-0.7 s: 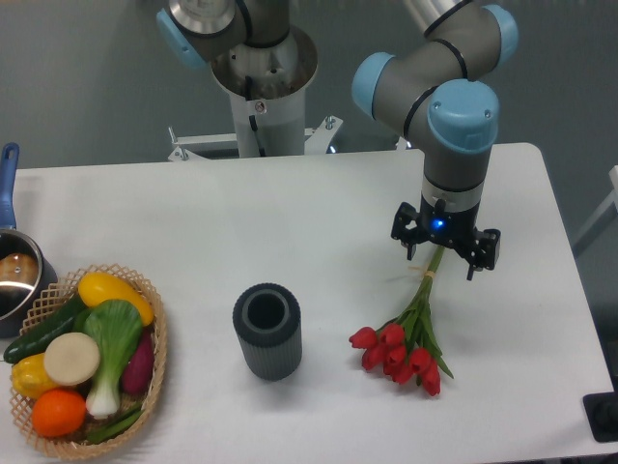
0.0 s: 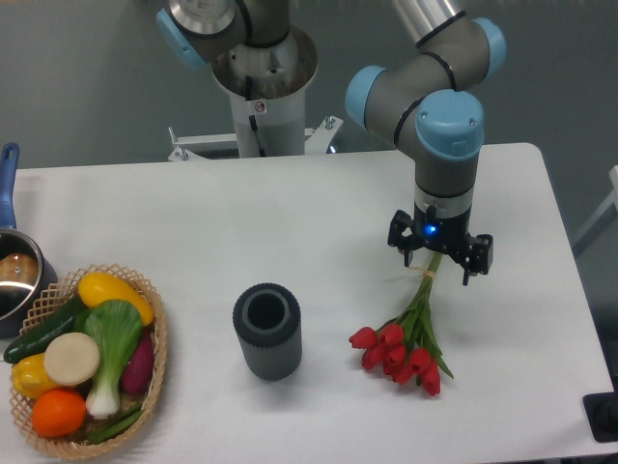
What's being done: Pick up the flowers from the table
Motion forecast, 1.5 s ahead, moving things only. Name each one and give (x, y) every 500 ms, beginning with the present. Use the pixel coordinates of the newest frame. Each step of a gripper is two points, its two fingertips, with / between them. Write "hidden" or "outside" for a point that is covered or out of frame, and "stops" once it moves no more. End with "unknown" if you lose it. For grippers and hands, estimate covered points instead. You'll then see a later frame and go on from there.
gripper: (465, 279)/(411, 263) (444, 307)/(396, 287) (445, 324)/(397, 303) (422, 322)/(422, 322)

